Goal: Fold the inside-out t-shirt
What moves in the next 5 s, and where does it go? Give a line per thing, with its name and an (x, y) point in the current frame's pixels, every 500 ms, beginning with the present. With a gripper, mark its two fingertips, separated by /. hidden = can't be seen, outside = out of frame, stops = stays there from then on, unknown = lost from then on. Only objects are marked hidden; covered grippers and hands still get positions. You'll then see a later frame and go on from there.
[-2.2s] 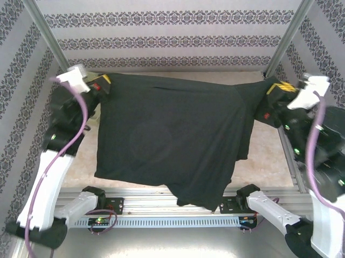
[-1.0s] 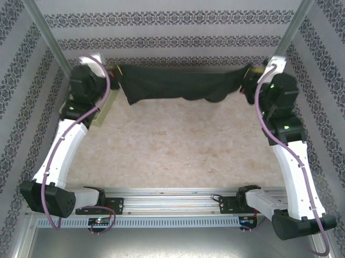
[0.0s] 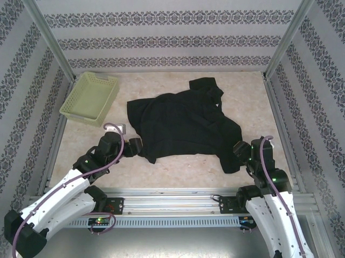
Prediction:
black t-shirt: (185, 124) (185, 124) (185, 124) (184, 126) (184, 127) (184, 127) (185, 129) (186, 131) (187, 137) (187, 140) (187, 140)
robot's left gripper: (128, 142)/(140, 141) (139, 143)/(150, 142) (144, 151)/(144, 151) (130, 124)/(140, 123) (127, 149)/(141, 147) (125, 146)/(135, 143) (140, 128)/(151, 125) (133, 141)/(144, 138) (127, 156)/(140, 153) (124, 109)/(138, 105) (123, 111)/(133, 108)
robot's right gripper: (239, 146)/(247, 154) (216, 139)/(227, 144) (214, 144)/(224, 150) (218, 143)/(228, 149) (218, 142)/(228, 148) (220, 135)/(231, 140) (210, 105)/(222, 108) (228, 120)/(228, 120) (237, 129)/(240, 130) (217, 97)/(228, 99) (211, 92)/(222, 94)

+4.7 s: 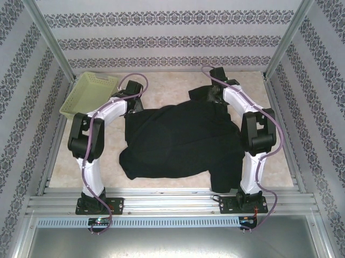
black t-shirt: (187, 140) (186, 140) (186, 140) (185, 140) (184, 139) (187, 149) (187, 154) (187, 154) (185, 152) (183, 138) (185, 122)
robot's left gripper: (123, 110)/(136, 107) (125, 113)/(134, 110) (126, 113)/(130, 112) (127, 114)/(128, 113) (120, 109)/(120, 109) (120, 131)/(120, 131) (121, 142)/(122, 142) (122, 139)/(122, 139) (120, 128)/(120, 128) (106, 109)/(106, 109) (76, 89)/(76, 89)
robot's right gripper: (213, 98)/(224, 100) (214, 89)/(225, 91) (209, 87)/(220, 90) (214, 91)/(214, 91) (228, 80)/(228, 81) (231, 133)/(231, 133) (232, 123)/(239, 128) (228, 122)/(234, 127) (239, 111)/(239, 111) (267, 85)/(267, 86) (301, 65)/(301, 66)

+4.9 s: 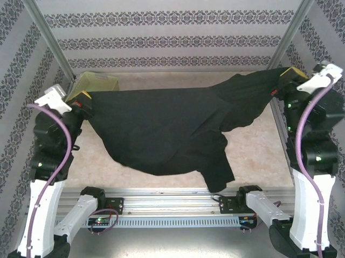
black t-shirt: (182, 124) (194, 114) (186, 129) (184, 115) (184, 108) (182, 119) (180, 130) (180, 127) (181, 126) (183, 130) (184, 135)
robot's left gripper: (84, 93)/(84, 92) (48, 89)/(49, 89) (113, 91)/(114, 91) (60, 81)/(61, 81) (62, 83)/(63, 83) (108, 79)/(108, 79) (119, 84)/(120, 84) (120, 77)/(121, 77) (123, 83)/(123, 83) (121, 90)/(122, 90) (122, 103)/(122, 103)
robot's right gripper: (292, 69)/(292, 69) outside (257, 73)/(257, 73) (318, 57)/(318, 57) outside (264, 44)/(264, 44) (227, 65)/(227, 65) (228, 51)/(228, 51) (226, 68)/(226, 68) (231, 82)/(231, 82) (232, 105)/(232, 105)

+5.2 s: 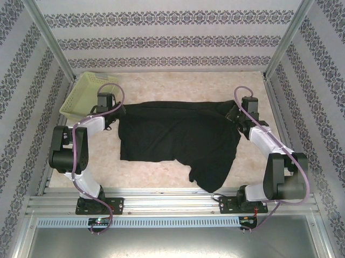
black t-shirt: (184, 137) (184, 137) (184, 136) (185, 135) (187, 130) stops
robot's left gripper: (121, 109)/(121, 109) (114, 104)/(121, 99) (127, 113)/(135, 109) (126, 112)/(134, 108) (128, 104)/(137, 99) (120, 113)/(135, 108) (121, 140)/(134, 137) (122, 153)/(131, 151) (119, 154)/(125, 152) (114, 155)/(119, 153) (118, 155)/(119, 154)
robot's right gripper: (233, 113)/(233, 113) (229, 106)/(237, 112) (220, 100)/(227, 106) (227, 100)/(233, 106) (234, 93)/(238, 99) (223, 100)/(232, 106) (208, 131)/(218, 136) (206, 132)/(215, 137) (206, 130)/(214, 135) (212, 129)/(219, 135) (216, 129)/(223, 135)

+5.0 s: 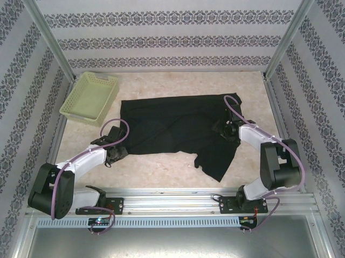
black t-shirt: (185, 128) (185, 128) (188, 125) (187, 127) (187, 127) (187, 127) (187, 127) (187, 127) (187, 126) (187, 124) (187, 121)
robot's left gripper: (118, 155)/(119, 154) (122, 147)/(122, 147) (114, 135)/(114, 135) (116, 144)/(122, 142) (121, 155)/(128, 153) (123, 148)/(126, 147) (123, 144)/(126, 143) (126, 142)/(126, 142) (125, 141)/(125, 141) (123, 142)/(123, 142) (118, 146)/(118, 146)
robot's right gripper: (216, 129)/(223, 135) (198, 139)/(207, 143) (208, 135)/(216, 140) (211, 133)/(219, 139) (217, 134)/(226, 140) (218, 145)/(228, 150) (214, 158)/(225, 162) (215, 168)/(225, 173) (220, 170)/(221, 170) (236, 156)/(237, 156) (244, 148)/(245, 148)

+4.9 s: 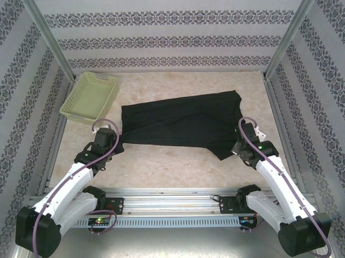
black t-shirt: (187, 122) (184, 119) (185, 116) (185, 115) (185, 114) (185, 114) (189, 114) (189, 114) (193, 114) (195, 113) (190, 113)
robot's left gripper: (117, 142)/(117, 142) (122, 150)/(122, 150) (124, 126)/(124, 126) (123, 118)/(123, 118) (109, 121)/(118, 117) (130, 127)/(138, 125) (113, 137)/(118, 134) (138, 136)/(144, 134) (123, 141)/(128, 139) (128, 124)/(134, 122) (132, 125)/(139, 121)
robot's right gripper: (244, 150)/(244, 150) (237, 131)/(237, 131) (229, 99)/(229, 99) (225, 96)/(225, 96) (222, 100)/(232, 103) (213, 113)/(222, 117) (222, 116)/(230, 121) (219, 116)/(227, 121) (221, 118)/(228, 124) (223, 114)/(233, 121) (228, 107)/(239, 113)

